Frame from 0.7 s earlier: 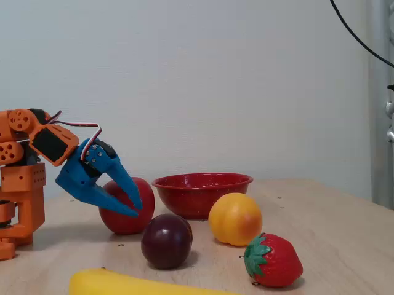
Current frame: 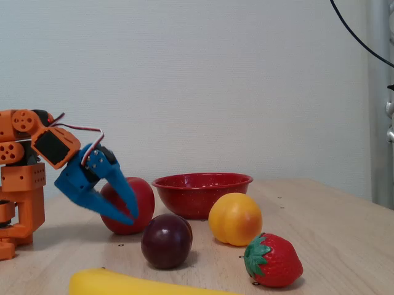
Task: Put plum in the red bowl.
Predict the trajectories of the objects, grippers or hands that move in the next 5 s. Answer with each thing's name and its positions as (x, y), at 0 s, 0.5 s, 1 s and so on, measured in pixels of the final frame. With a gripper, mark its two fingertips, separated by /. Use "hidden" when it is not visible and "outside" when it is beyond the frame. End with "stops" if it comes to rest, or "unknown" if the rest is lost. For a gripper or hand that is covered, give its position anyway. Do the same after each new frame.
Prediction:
dark purple plum: (167, 242) (167, 242) (167, 242) (167, 242) (167, 242) (167, 242) (167, 242) (167, 242) (167, 242) (167, 242) (167, 207)
blue gripper: (133, 224)/(137, 217) (139, 200)/(145, 193) (135, 195)/(180, 178) (132, 206)/(209, 179) (135, 234)/(220, 202) (137, 258)/(229, 223) (138, 265)/(230, 231) (139, 264)/(229, 232) (139, 264)/(222, 239) (140, 263)/(215, 246) (142, 228)/(210, 214)

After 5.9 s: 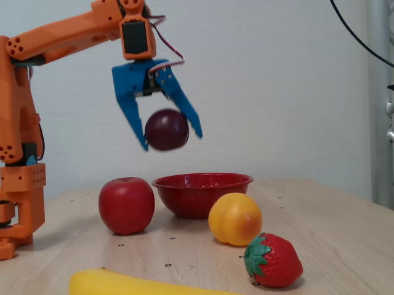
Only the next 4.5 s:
dark purple plum: (167, 130) (184, 108) (194, 138) (202, 159) (210, 175) (218, 190) (217, 194) (215, 195) (216, 194) (222, 193)
blue gripper: (147, 151)/(201, 137) (178, 129)/(206, 102) (189, 158)/(213, 132) (186, 157)/(205, 137) (180, 146)/(192, 132) (175, 134)/(180, 127) (168, 155)/(172, 149) (162, 184)/(164, 177) (144, 210)/(146, 203) (139, 213)/(142, 206)

